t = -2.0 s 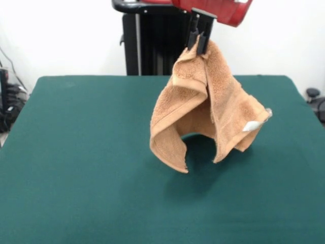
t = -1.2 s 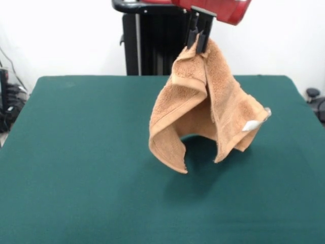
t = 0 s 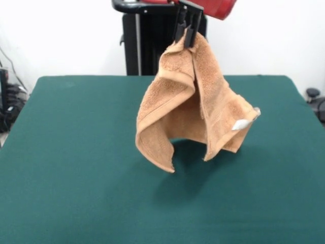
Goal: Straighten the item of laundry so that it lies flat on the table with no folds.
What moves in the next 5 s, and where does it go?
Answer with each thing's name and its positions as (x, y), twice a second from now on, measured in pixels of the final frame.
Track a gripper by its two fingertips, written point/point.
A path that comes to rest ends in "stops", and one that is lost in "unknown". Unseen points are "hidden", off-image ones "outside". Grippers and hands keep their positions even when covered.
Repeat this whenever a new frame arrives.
orange towel: (189, 105) (190, 104) (187, 112) (193, 129) (196, 136) (206, 141) (206, 141) (204, 145) (207, 151) (217, 163) (217, 163)
gripper: (185, 47)/(185, 47) (186, 46)/(186, 46) (185, 55)/(185, 55) (196, 94)/(196, 94) (224, 114)/(224, 114) (240, 127)/(240, 127) (239, 131)/(239, 131) (234, 143)/(234, 143) (241, 159)/(216, 148) (235, 164)/(211, 152) (225, 171)/(202, 159)

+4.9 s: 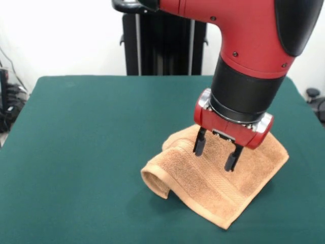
orange towel: (217, 163) (217, 163) (217, 163) (219, 163) (221, 164) (222, 165) (222, 165) (222, 164) (220, 160) (210, 151) (202, 145)
gripper: (229, 168)/(206, 156) (220, 171)/(197, 159) (189, 171)/(168, 158) (177, 177)/(157, 164) (184, 188)/(168, 173) (183, 189)/(171, 177) (177, 184)/(177, 184) (177, 184)/(176, 183) (174, 162)/(174, 161) (169, 146)/(169, 145) (155, 134)/(155, 134)

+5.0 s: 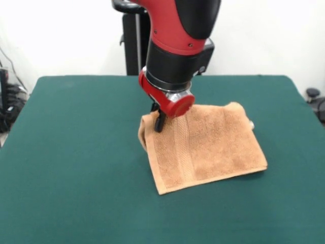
orange towel: (202, 145) (200, 137) (199, 128) (191, 118) (163, 112) (133, 116) (129, 119) (133, 122) (134, 134) stops
gripper: (155, 131)/(155, 131) (156, 120)/(156, 120) (159, 105)/(159, 105) (156, 88)/(156, 88) (123, 84)/(123, 84) (77, 83)/(77, 83) (73, 86)/(73, 86) (81, 93)/(81, 92) (92, 107)/(82, 95) (103, 110)/(92, 98) (104, 115)/(93, 103)

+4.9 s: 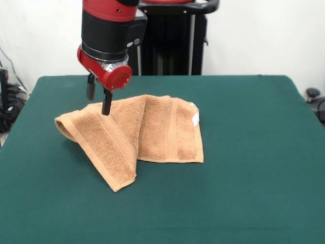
orange towel: (134, 134) (134, 134) (140, 133) (151, 134) (155, 134) (160, 134) (166, 135) (168, 136) (163, 136) (157, 137) (156, 136)
gripper: (103, 114)/(92, 102) (123, 140)/(112, 129) (149, 155)/(137, 145) (167, 155)/(154, 145) (172, 155)/(158, 146) (176, 155)/(162, 146) (197, 158)/(182, 150) (200, 161)/(185, 151) (194, 160)/(179, 151) (143, 154)/(132, 142) (99, 142)/(91, 130)

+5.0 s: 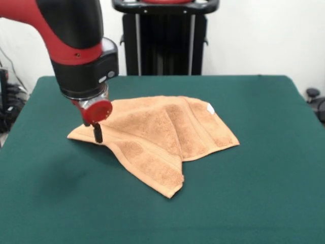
gripper: (99, 142)/(91, 130) (102, 144)/(92, 132) (119, 170)/(107, 160) (118, 174)/(106, 164) (121, 160)/(109, 151) (127, 155)/(114, 146) (139, 148)/(125, 140) (150, 140)/(136, 133) (154, 147)/(140, 140) (154, 150)/(141, 143) (153, 150)/(139, 143)

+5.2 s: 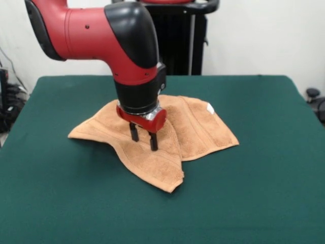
orange towel: (156, 135) (156, 135) (156, 135) (156, 135) (156, 135) (156, 135) (156, 135) (156, 135) (156, 135) (149, 138) (120, 150)
gripper: (152, 150)/(138, 143) (150, 151)/(136, 144) (149, 152)/(136, 144) (149, 152)/(136, 145) (148, 153)/(136, 145) (148, 153)/(135, 145) (147, 153)/(135, 145) (147, 153)/(135, 145) (147, 153)/(135, 145) (144, 152)/(131, 146) (101, 162)/(88, 156)

